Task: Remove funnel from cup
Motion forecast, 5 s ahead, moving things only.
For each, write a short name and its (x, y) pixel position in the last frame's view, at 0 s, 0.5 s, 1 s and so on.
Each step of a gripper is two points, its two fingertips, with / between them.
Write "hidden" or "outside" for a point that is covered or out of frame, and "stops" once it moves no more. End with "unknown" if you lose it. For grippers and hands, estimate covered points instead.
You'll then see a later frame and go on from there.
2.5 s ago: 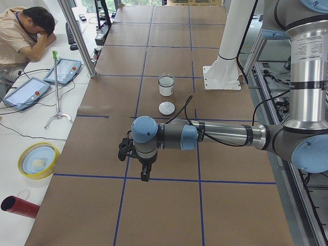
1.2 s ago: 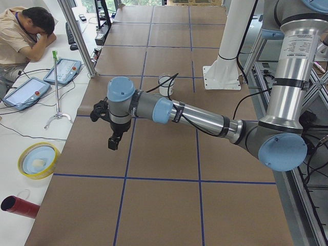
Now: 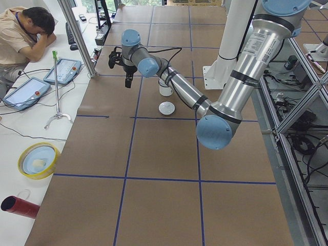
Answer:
clear glass funnel: (166, 80) (166, 80) (166, 80) (166, 80) (166, 80) (164, 76) (161, 68) (147, 74) (129, 84) (116, 92) (117, 97)
robot's left gripper: (129, 89)/(132, 76) (149, 75)/(147, 64) (162, 75)/(159, 66) (166, 79)/(163, 71) (165, 78)/(165, 74) (165, 74)/(165, 73) (162, 63)/(162, 63) (140, 54)/(140, 53) (118, 67)/(118, 66) (112, 88)/(111, 88) (113, 94)/(112, 92)

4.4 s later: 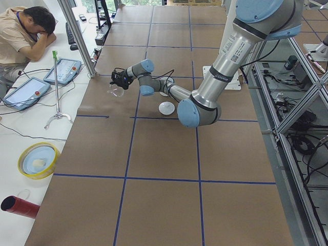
clear glass funnel: (116, 91) (117, 95) stops
robot's left gripper: (112, 84)/(111, 84) (113, 93)/(112, 92) (115, 94)/(110, 87) (123, 88)/(117, 76) (135, 79)/(132, 67) (147, 88)/(147, 76) (159, 106)/(158, 95) (162, 110)/(161, 100) (164, 109)/(163, 99) (165, 110)/(165, 100) (166, 110)/(166, 100)

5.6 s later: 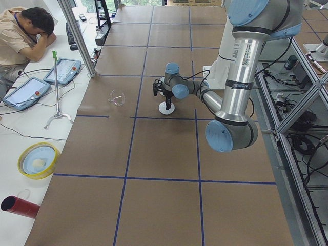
round white lid: (167, 108) (167, 107) (167, 103) (166, 94) (166, 85) (165, 75) (166, 78) (166, 80) stops
robot's left gripper: (168, 110)/(167, 102) (168, 107)/(168, 103) (168, 103)/(168, 100) (170, 81)/(169, 78) (167, 69)/(166, 66) (167, 75)/(165, 72) (168, 78)/(166, 75) (168, 79)/(166, 76) (167, 80)/(166, 77) (167, 80)/(166, 77) (168, 80)/(165, 72)

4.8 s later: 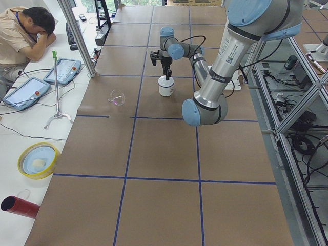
robot's left gripper: (168, 81)/(166, 76) (164, 75)/(163, 66) (144, 87)/(147, 76) (121, 135)/(132, 122) (137, 183)/(145, 165) (149, 191)/(153, 172) (148, 187)/(152, 167) (148, 186)/(152, 167) stops

